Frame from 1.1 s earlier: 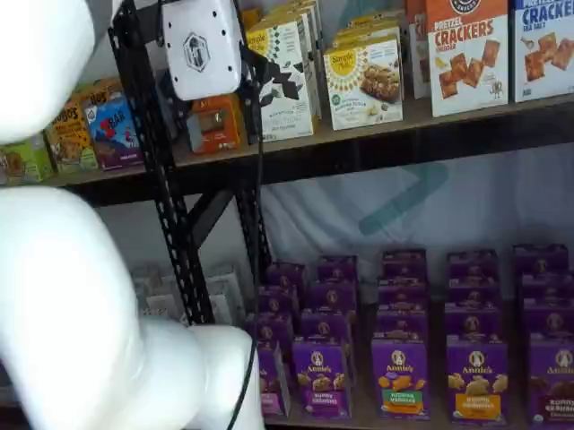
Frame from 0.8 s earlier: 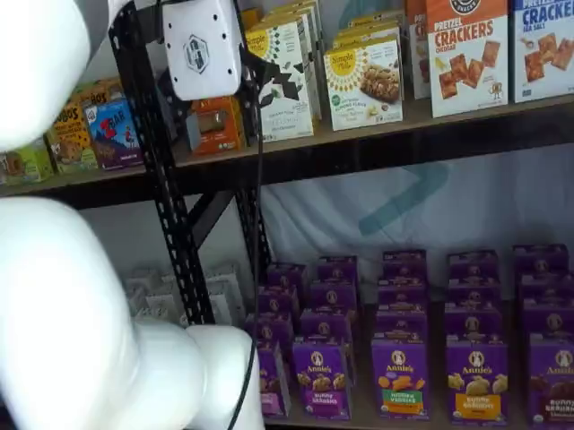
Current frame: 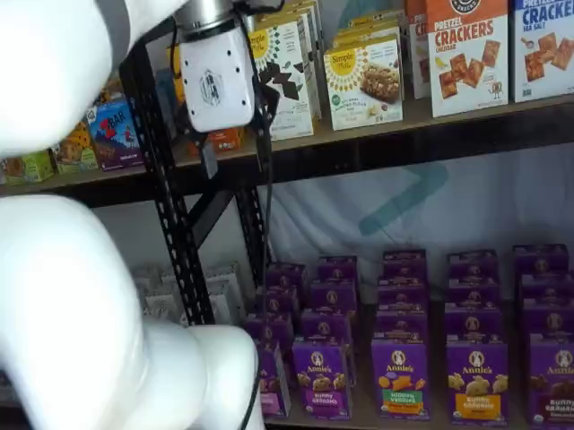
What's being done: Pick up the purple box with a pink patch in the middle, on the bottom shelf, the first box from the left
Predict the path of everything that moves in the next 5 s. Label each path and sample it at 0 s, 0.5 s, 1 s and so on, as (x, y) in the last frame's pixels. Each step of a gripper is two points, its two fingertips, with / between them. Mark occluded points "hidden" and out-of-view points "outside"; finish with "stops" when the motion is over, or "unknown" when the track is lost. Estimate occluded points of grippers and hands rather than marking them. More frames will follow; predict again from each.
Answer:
gripper: (213, 171)/(263, 165) (221, 195)/(268, 192) (227, 223)/(272, 224) (236, 258)/(278, 257) (240, 297)/(281, 297) (245, 331)/(285, 331) (247, 354)/(286, 356) (249, 377)/(287, 381) (252, 384)/(289, 387) (256, 376)/(292, 379) (257, 375)/(291, 377)

